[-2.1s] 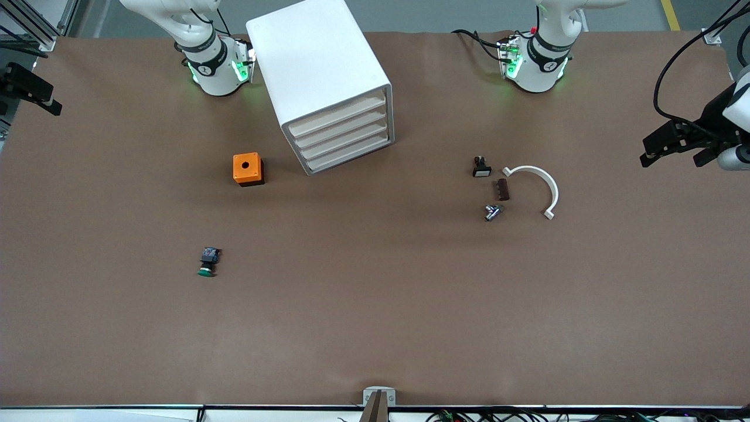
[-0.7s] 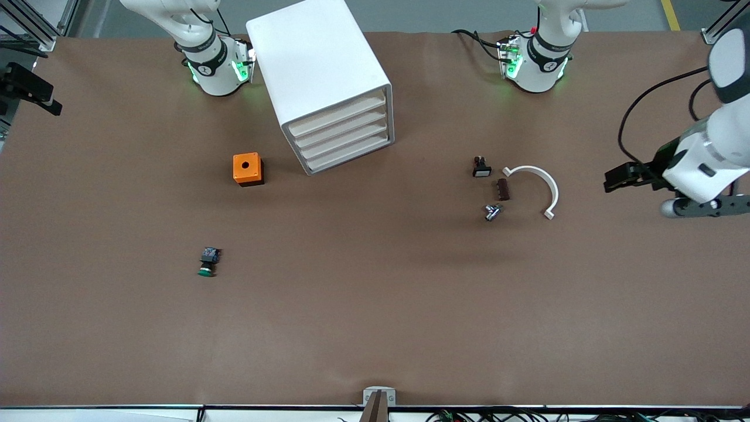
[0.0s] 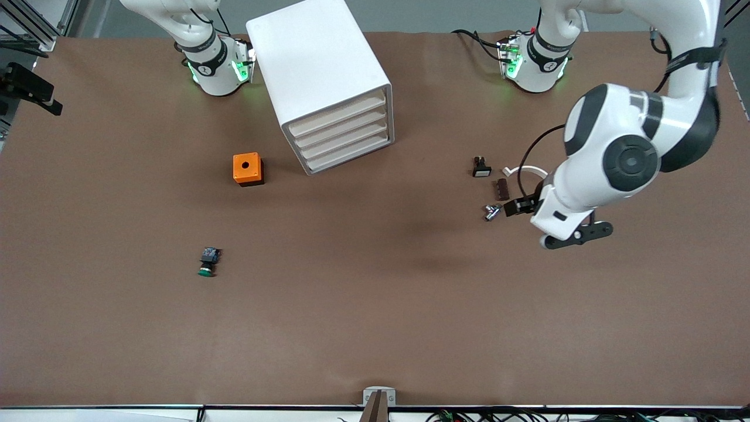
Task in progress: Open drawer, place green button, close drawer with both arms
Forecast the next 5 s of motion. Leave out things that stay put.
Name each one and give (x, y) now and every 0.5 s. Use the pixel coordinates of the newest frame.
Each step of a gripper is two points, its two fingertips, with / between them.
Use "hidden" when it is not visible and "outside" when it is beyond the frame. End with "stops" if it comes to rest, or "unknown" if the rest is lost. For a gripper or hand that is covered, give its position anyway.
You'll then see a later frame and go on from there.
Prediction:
robot's left gripper: (513, 211)/(551, 202) (478, 222)/(511, 207) (442, 217)/(470, 195) (418, 213)/(433, 183) (387, 189)/(392, 158) (374, 167)/(373, 141) (370, 156)/(370, 133) (369, 143)/(369, 127) (365, 134)/(365, 122) (364, 128)/(364, 121) (365, 128)/(365, 124)
robot's right gripper: (8, 111)/(59, 111) (8, 111)/(59, 111) (7, 110)/(58, 111) (2, 109)/(54, 110) (2, 109)/(54, 109) (2, 109)/(54, 109) (7, 114)/(58, 115) (38, 150)/(84, 150) (49, 172)/(92, 174) (52, 186)/(94, 189) (106, 219)/(144, 225)

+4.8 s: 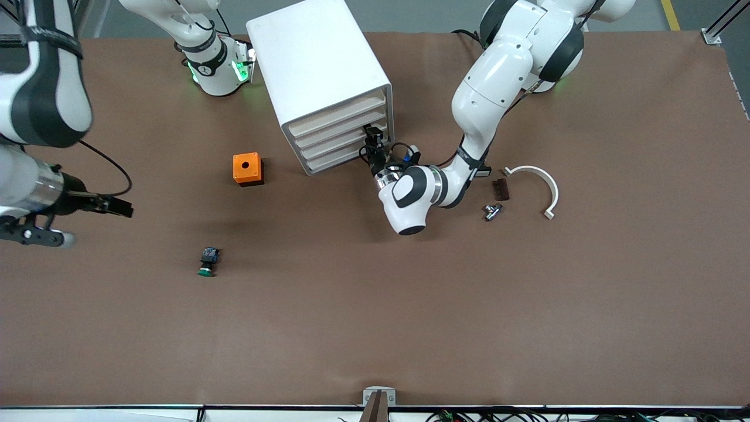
white drawer: (334, 121) (337, 125) (341, 133) (347, 145) (352, 152) stops
green push button: (209, 261) (209, 261) (209, 261) (209, 261) (209, 261) (208, 261) (206, 261) (210, 258) (224, 253) (258, 237) (314, 202)
robot's left gripper: (364, 127)/(365, 123) (368, 134)/(369, 131) (375, 145)/(375, 142) (383, 158)/(384, 154) (390, 167)/(391, 162) (392, 180)/(394, 166) (394, 205)/(406, 179) (407, 211)/(430, 185) (438, 225)/(464, 208) (447, 226)/(475, 212) (444, 224)/(473, 210)
robot's right gripper: (87, 206)/(127, 212) (125, 235)/(160, 242) (157, 250)/(187, 258) (179, 252)/(207, 261) (190, 251)/(217, 260) (192, 251)/(219, 260) (197, 252)/(216, 259) (202, 254)/(213, 258) (212, 249)/(224, 255) (261, 227)/(273, 235) (316, 194)/(326, 204)

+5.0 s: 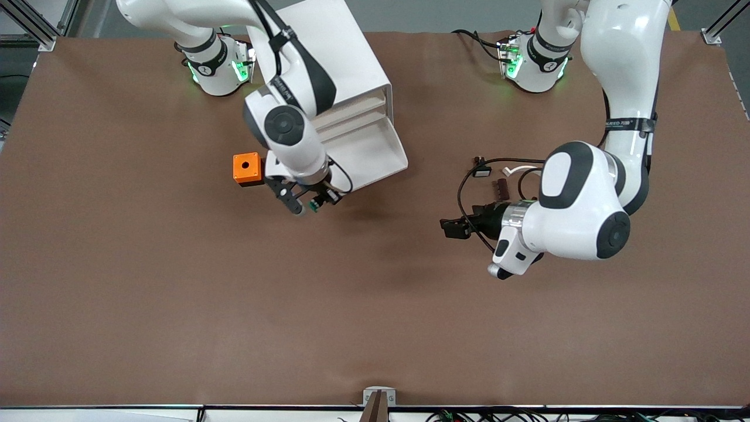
green push button: (319, 199) (334, 175) (346, 162) (351, 159) (350, 163) (350, 167) stops
robot's left gripper: (443, 224)/(472, 210) (424, 221)/(454, 210) (419, 220)/(450, 212) (413, 221)/(444, 210) (403, 218)/(432, 204) (390, 212)/(420, 199) (383, 213)/(412, 199) (386, 217)/(415, 204) (382, 217)/(411, 205) (378, 213)/(407, 202) (364, 202)/(392, 188)
robot's right gripper: (320, 191)/(330, 201) (341, 162)/(350, 173) (350, 150)/(358, 160) (356, 150)/(364, 160) (353, 153)/(360, 164) (352, 157)/(359, 168) (355, 160)/(362, 172) (355, 154)/(372, 179) (325, 162)/(346, 189) (254, 175)/(283, 198) (184, 184)/(218, 203)

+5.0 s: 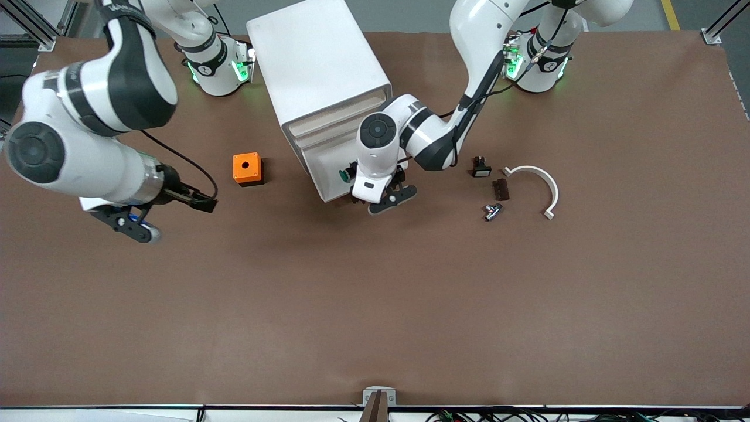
white drawer: (352, 152) (345, 142) (338, 128) (334, 121) stops
robot's left gripper: (363, 200)/(391, 187) (347, 186)/(375, 175) (334, 170)/(361, 158) (329, 161)/(355, 148) (328, 159)/(354, 146) (330, 166)/(356, 154) (351, 180)/(382, 176) (405, 186)/(440, 183) (474, 194)/(510, 184) (537, 176)/(579, 174) (617, 157)/(659, 159)
robot's right gripper: (179, 184)/(213, 202) (120, 175)/(158, 189) (92, 170)/(133, 180) (65, 172)/(106, 178) (60, 175)/(102, 179) (49, 176)/(92, 180) (27, 168)/(73, 174) (12, 140)/(60, 146) (16, 135)/(63, 140) (10, 138)/(58, 142) (7, 139)/(57, 141)

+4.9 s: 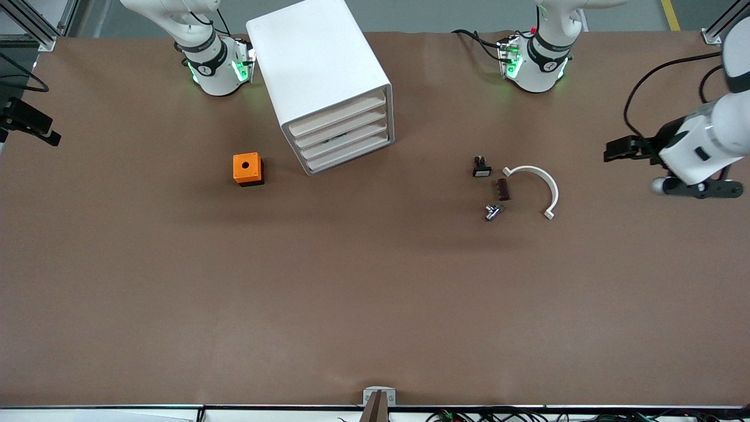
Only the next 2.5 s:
robot's left gripper: (607, 158)/(650, 160) (621, 155)/(665, 157) (650, 143)/(700, 145) (657, 154)/(708, 156) (652, 150)/(703, 153) (646, 150)/(696, 152)

